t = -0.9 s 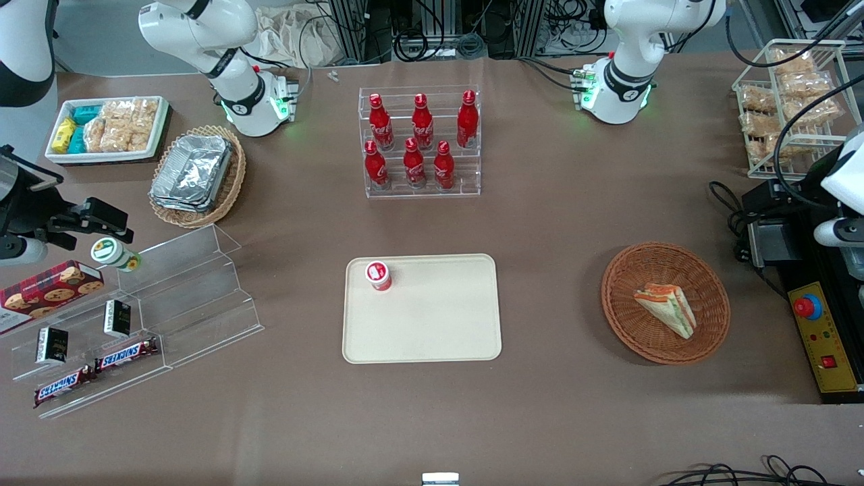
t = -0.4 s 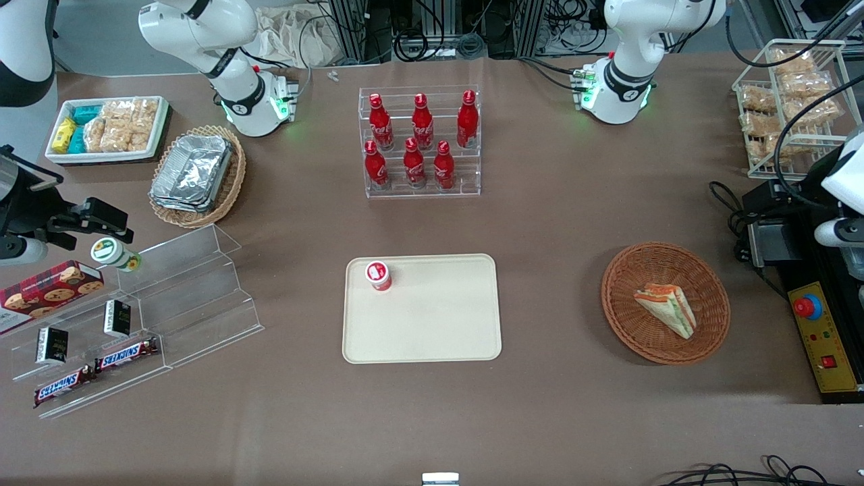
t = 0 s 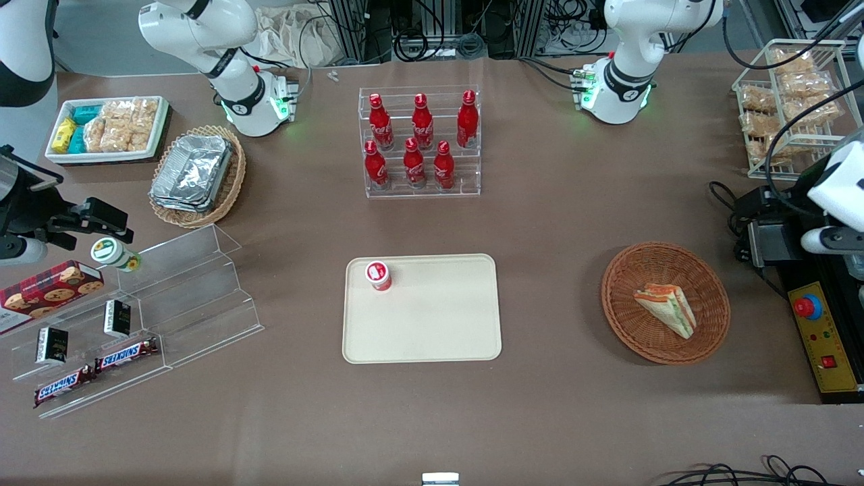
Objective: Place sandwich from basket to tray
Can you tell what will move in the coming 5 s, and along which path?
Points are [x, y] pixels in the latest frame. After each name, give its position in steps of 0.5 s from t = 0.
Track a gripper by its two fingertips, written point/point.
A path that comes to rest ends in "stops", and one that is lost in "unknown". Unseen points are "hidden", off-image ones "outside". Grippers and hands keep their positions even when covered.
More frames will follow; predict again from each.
wrapped triangular sandwich: [668, 308] [668, 308] [668, 308] [668, 308] [668, 308] [668, 305] [671, 305] [678, 278] [630, 261] hidden [471, 309]
gripper: [738, 224]/[797, 224] [706, 239]/[757, 238] [687, 266]/[729, 256] [670, 297]/[703, 279] [663, 311]/[692, 289] [666, 312]/[688, 294] [676, 309]/[680, 304] [688, 284]/[694, 279] [608, 257]/[614, 254] [524, 253]/[531, 252] [474, 289]/[480, 289]

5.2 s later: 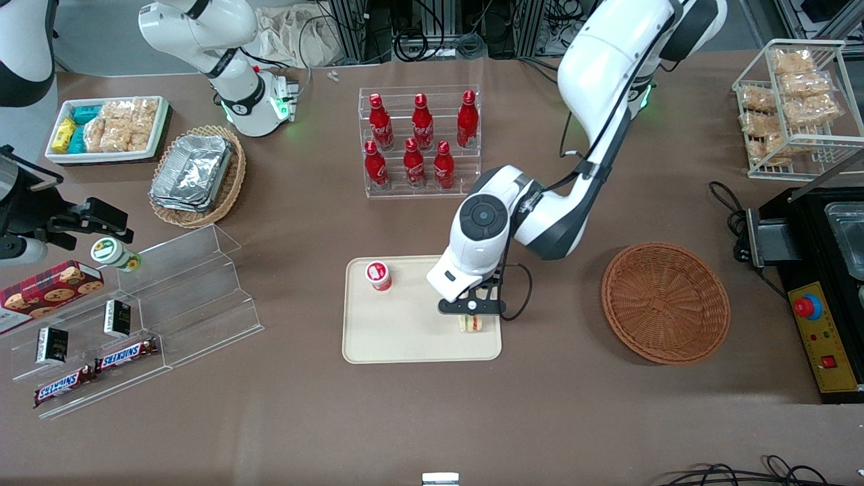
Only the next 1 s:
gripper: [464, 293]/[470, 293] [469, 294]/[474, 294] [462, 287]/[490, 289]

